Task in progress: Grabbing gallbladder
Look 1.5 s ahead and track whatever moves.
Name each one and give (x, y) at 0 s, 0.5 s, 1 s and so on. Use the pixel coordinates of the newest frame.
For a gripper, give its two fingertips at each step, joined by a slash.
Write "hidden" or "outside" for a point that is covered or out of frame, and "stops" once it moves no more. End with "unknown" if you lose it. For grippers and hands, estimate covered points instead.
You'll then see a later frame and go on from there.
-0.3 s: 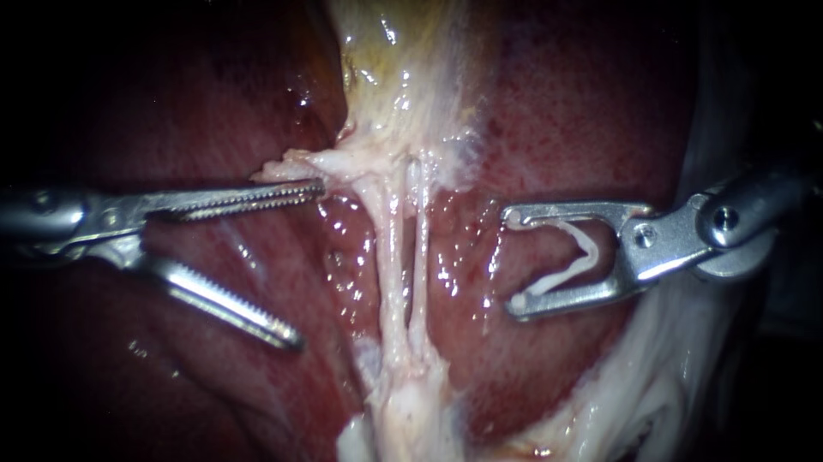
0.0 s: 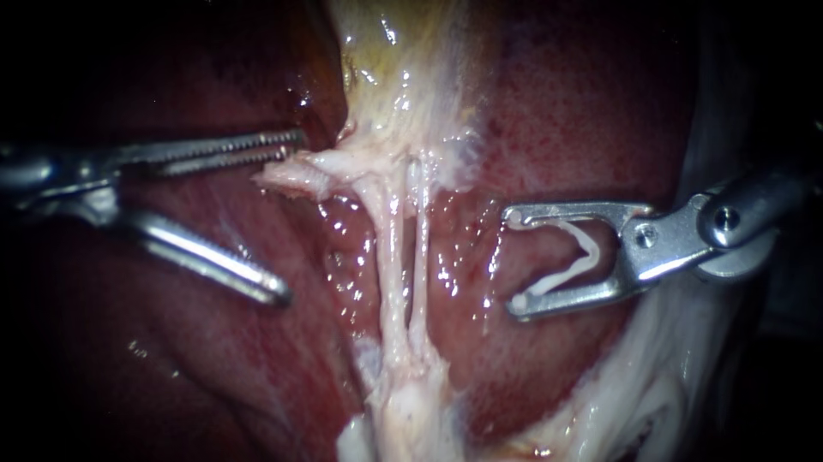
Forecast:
left gripper: (304, 139)/(285, 296) (337, 119)/(325, 231) (343, 168)/(345, 178) (302, 113)/(301, 124)

